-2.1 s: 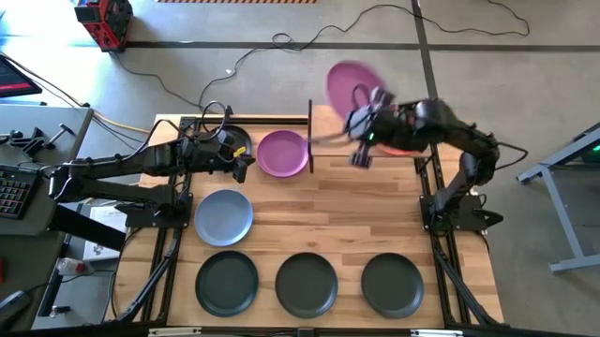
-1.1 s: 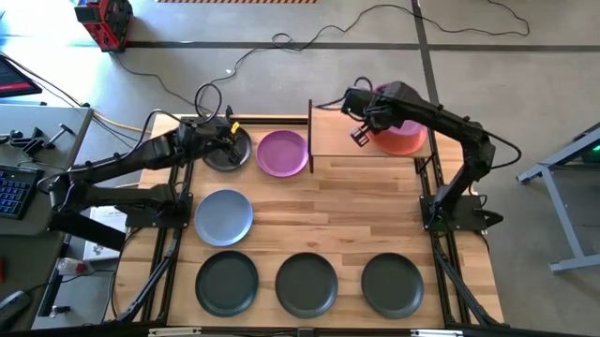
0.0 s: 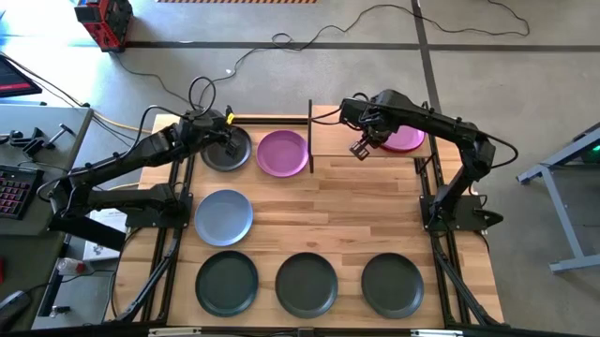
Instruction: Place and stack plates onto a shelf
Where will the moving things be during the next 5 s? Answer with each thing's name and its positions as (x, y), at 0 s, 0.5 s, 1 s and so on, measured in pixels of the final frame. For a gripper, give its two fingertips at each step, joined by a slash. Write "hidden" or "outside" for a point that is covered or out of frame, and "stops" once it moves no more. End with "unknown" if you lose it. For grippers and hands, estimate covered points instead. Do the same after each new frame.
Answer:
robot's left gripper: (233, 125)/(237, 128) (233, 125)/(237, 128) (233, 125)/(237, 128) (233, 125)/(237, 128) (230, 127)/(234, 131) (221, 116)/(225, 119) (225, 134)/(228, 137) (226, 154)/(229, 158) (235, 158)/(238, 161) (243, 163)/(246, 166) (240, 164)/(243, 167)
robot's right gripper: (375, 140)/(375, 140) (376, 139)/(376, 139) (377, 137)/(381, 133) (372, 145)/(377, 141) (360, 157)/(365, 154) (339, 135)/(344, 131) (332, 131)/(337, 127) stops

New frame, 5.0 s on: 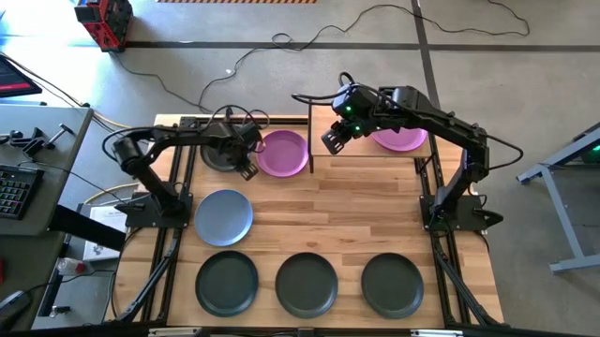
black plate: (225, 148) (223, 148) (223, 147) (222, 139) (236, 112) (261, 108) (278, 111) (291, 110) (296, 111) stops
robot's left gripper: (240, 164)/(243, 167) (239, 165)/(242, 168) (236, 168)/(236, 168) (232, 159)/(232, 159) (233, 136)/(233, 136) (246, 133)/(246, 133) (258, 133)/(258, 133) (271, 132)/(271, 132) (276, 133)/(276, 133) (278, 136)/(278, 136) (282, 139)/(281, 144)
robot's right gripper: (331, 133)/(336, 129) (331, 133)/(336, 129) (331, 133)/(336, 129) (331, 133)/(336, 130) (331, 132)/(336, 128) (331, 117)/(337, 115) (321, 102)/(327, 101) (322, 105)/(327, 104) (320, 111)/(325, 109) stops

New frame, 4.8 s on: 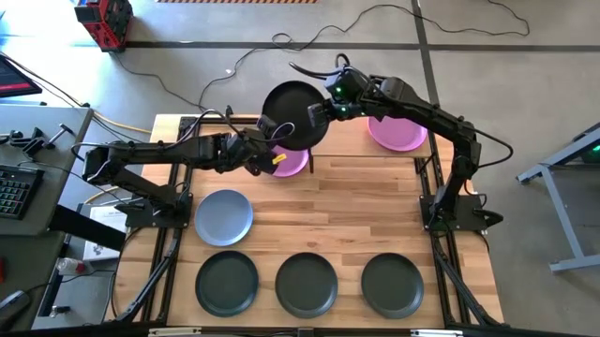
black plate: (295, 116) (305, 111) (332, 103) (365, 107) (383, 113) (393, 115) (400, 117) (398, 119) (397, 122) (395, 123) (394, 127)
robot's left gripper: (281, 138)/(279, 140) (278, 132)/(279, 139) (273, 117)/(276, 125) (266, 111)/(269, 118) (265, 108)/(268, 115) (268, 111)/(271, 118) stops
robot's right gripper: (321, 111)/(321, 111) (326, 108)/(326, 108) (357, 95)/(357, 95) (394, 98)/(394, 98) (412, 119)/(412, 119) (427, 128)/(427, 128) (418, 133)/(418, 133) (414, 135)/(414, 135) (413, 139)/(413, 139) stops

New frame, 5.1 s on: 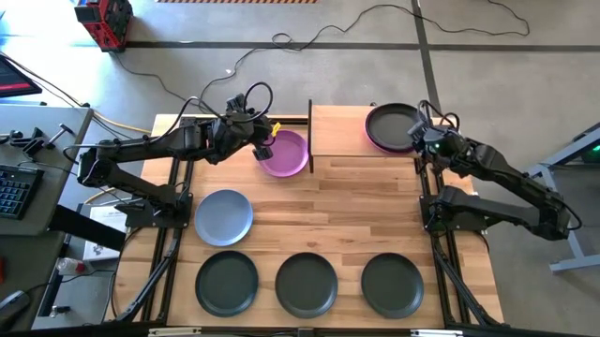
robot's left gripper: (268, 112)/(271, 119) (268, 112)/(271, 119) (268, 112)/(271, 119) (264, 127)/(267, 133) (263, 149)/(265, 155) (252, 167)/(256, 171) (250, 184)/(254, 188) (250, 191)/(255, 195) (250, 201)/(255, 205) (250, 210)/(256, 212) (249, 222)/(256, 224)
robot's right gripper: (409, 139)/(412, 144) (413, 141)/(416, 146) (409, 147)/(412, 152) (392, 125)/(393, 128) (405, 102)/(404, 100) (404, 101)/(403, 100) (394, 116)/(394, 114) (391, 122)/(392, 120) (390, 125)/(390, 125) (387, 138)/(388, 138) (386, 141)/(388, 140)

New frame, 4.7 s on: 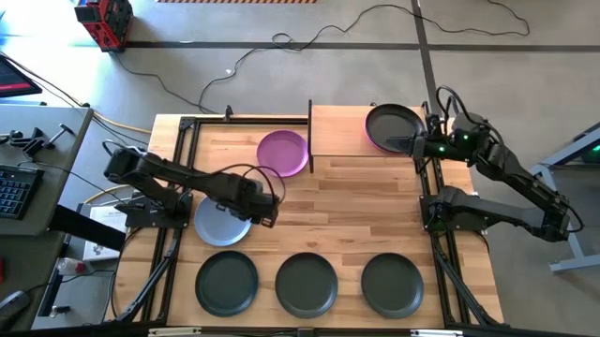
light blue plate: (223, 217) (223, 217) (223, 217) (223, 217) (222, 217) (225, 210) (233, 196) (251, 181) (275, 167) (300, 152) (314, 147)
robot's left gripper: (250, 215)/(256, 218) (249, 224)/(255, 226) (247, 226)/(253, 228) (248, 224)/(253, 227) (245, 226)/(251, 229) (246, 227)/(247, 227) (245, 220)/(245, 220) (256, 202)/(256, 202) (270, 175)/(270, 175) (284, 164)/(283, 164) (289, 164)/(289, 164)
robot's right gripper: (387, 140)/(388, 140) (386, 141)/(388, 140) (386, 143)/(387, 141) (386, 143)/(387, 141) (386, 142)/(387, 141) (386, 142)/(387, 141) (386, 142)/(387, 140) (381, 136)/(383, 132) (365, 134)/(367, 131) (351, 146)/(354, 144) (348, 142)/(352, 139)

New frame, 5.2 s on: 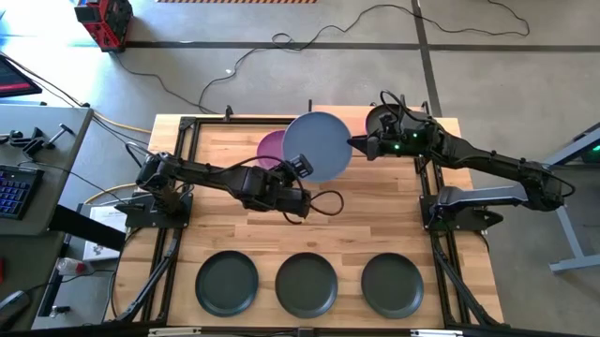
light blue plate: (317, 147) (322, 142) (322, 145) (327, 144) (333, 143) (362, 114) (387, 116) (394, 119) (400, 123) (398, 124) (395, 125)
robot's left gripper: (291, 163)/(291, 163) (296, 160)/(295, 160) (298, 161)/(297, 162) (304, 166)/(303, 174) (304, 170)/(307, 178) (291, 155)/(296, 162) (253, 126)/(259, 133) (224, 109)/(231, 115) (223, 109)/(229, 116) (219, 104)/(225, 111) (216, 100)/(222, 107)
robot's right gripper: (348, 141)/(351, 139) (347, 142)/(350, 140) (349, 141)/(349, 141) (351, 139)/(351, 139) (355, 135)/(355, 135) (385, 113)/(385, 113) (411, 121)/(411, 121) (416, 125)/(416, 125) (424, 135)/(424, 135) (423, 135)/(423, 135) (419, 138)/(419, 138)

